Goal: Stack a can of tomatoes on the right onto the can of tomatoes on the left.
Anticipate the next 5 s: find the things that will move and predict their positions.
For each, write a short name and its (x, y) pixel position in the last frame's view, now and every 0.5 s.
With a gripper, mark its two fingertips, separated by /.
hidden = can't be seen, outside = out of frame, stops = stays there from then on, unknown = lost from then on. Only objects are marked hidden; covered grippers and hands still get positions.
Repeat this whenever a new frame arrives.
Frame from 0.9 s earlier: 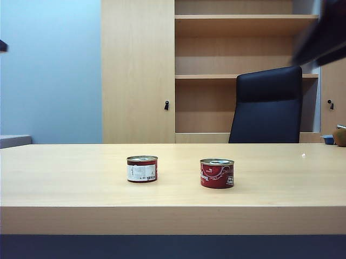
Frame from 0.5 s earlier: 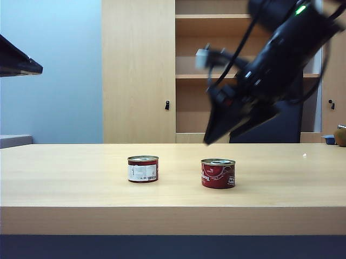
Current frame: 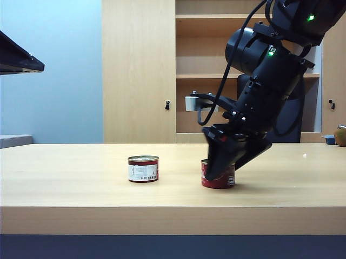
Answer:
red tomato can: (217, 174) (140, 123) (144, 148) stops
robot's left gripper: (44, 69)/(44, 69) (36, 70)/(36, 70) (33, 63)/(33, 63) (30, 55)/(30, 55) (4, 24)/(4, 24) outside outside outside outside outside outside
robot's right gripper: (206, 179)/(227, 172) (136, 121)/(153, 118) (134, 151)/(154, 145) (155, 63)/(165, 63) outside outside stops

